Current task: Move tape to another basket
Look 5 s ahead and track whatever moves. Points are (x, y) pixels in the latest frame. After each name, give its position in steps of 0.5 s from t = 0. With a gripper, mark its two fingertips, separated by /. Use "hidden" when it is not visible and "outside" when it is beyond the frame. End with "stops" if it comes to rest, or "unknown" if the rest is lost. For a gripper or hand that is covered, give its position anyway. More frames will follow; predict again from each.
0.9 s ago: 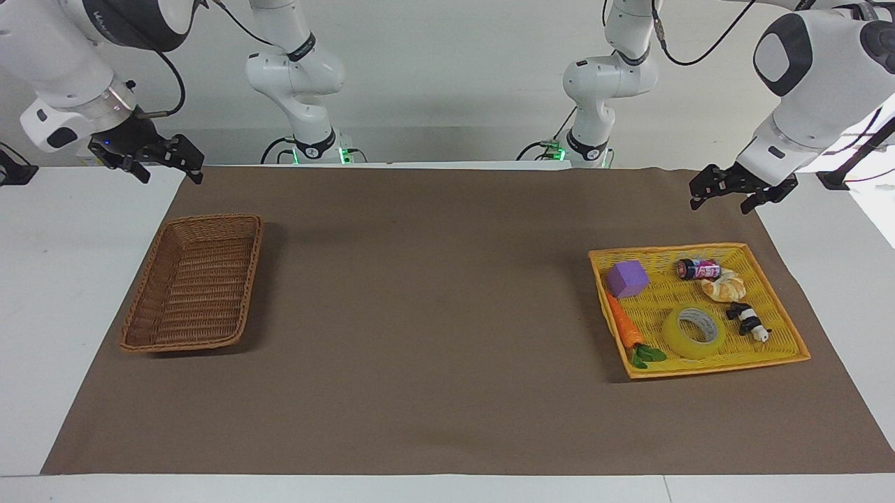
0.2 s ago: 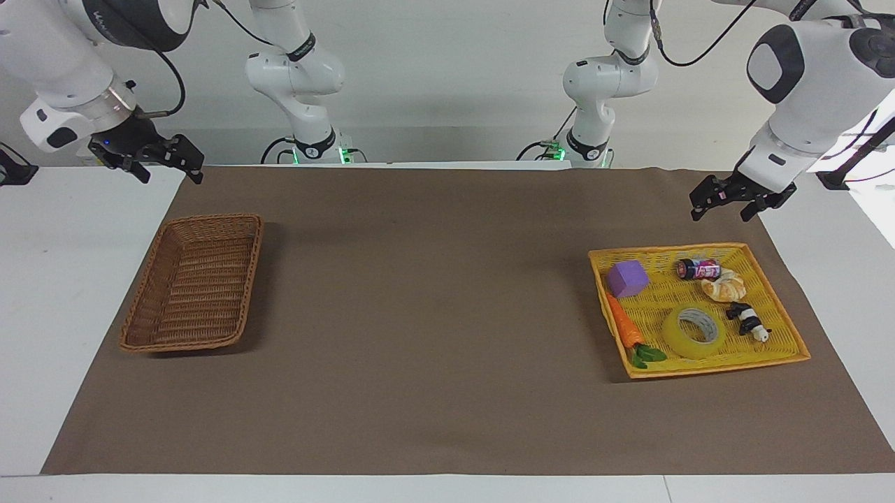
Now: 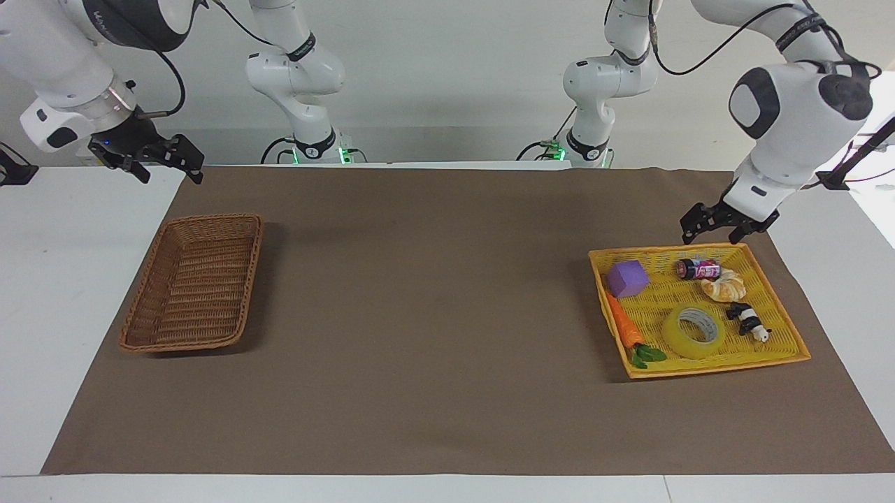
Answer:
yellow tape roll: (694, 331) (694, 331) (694, 331) (694, 331) (694, 331) (692, 329) (682, 313) (596, 288) (535, 273) (517, 271) (507, 267)
robot's left gripper: (689, 239)/(733, 239) (703, 298)/(740, 293) (708, 311)/(745, 307) (701, 317)/(737, 312) (694, 319)/(726, 315) (692, 325)/(714, 322) (704, 315)/(712, 314) (649, 285)/(657, 282) (533, 271)/(541, 268) (530, 275)/(538, 271) (514, 267)/(523, 264)
robot's right gripper: (149, 179)/(198, 180) (149, 179)/(198, 180) (149, 179)/(198, 180) (149, 179)/(198, 180) (149, 179)/(198, 180) (149, 179)/(198, 180) (149, 179)/(198, 180) (156, 180)/(205, 180) (256, 220)/(288, 204) (383, 282)/(400, 271) (442, 282)/(461, 272)

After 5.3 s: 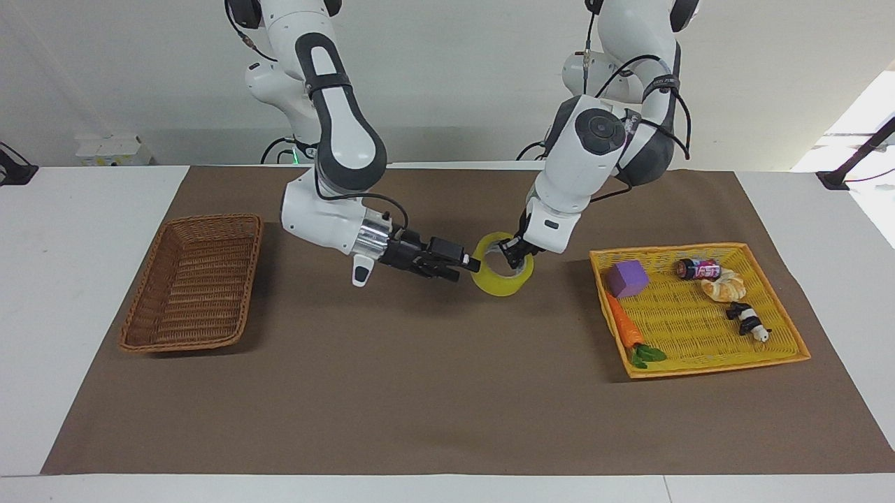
yellow tape roll: (501, 264) (502, 264) (502, 264) (502, 264) (491, 273) (363, 275) (227, 263) (202, 253) (212, 264) (209, 273) (209, 275)
robot's left gripper: (512, 266)/(520, 263) (513, 266)/(521, 263) (514, 266)/(522, 263) (514, 266)/(522, 262) (515, 260)/(542, 250) (659, 240)/(695, 229) (735, 245)/(762, 230) (741, 246)/(771, 230) (717, 210)/(759, 196) (713, 207)/(756, 193) (703, 201)/(746, 191)
robot's right gripper: (458, 277)/(477, 268) (468, 272)/(489, 263) (477, 268)/(495, 261) (482, 267)/(495, 261) (479, 268)/(492, 263) (353, 283)/(365, 276) (190, 247)/(199, 236) (191, 253)/(200, 241) (201, 263)/(210, 252) (189, 270)/(205, 253) (133, 263)/(174, 244)

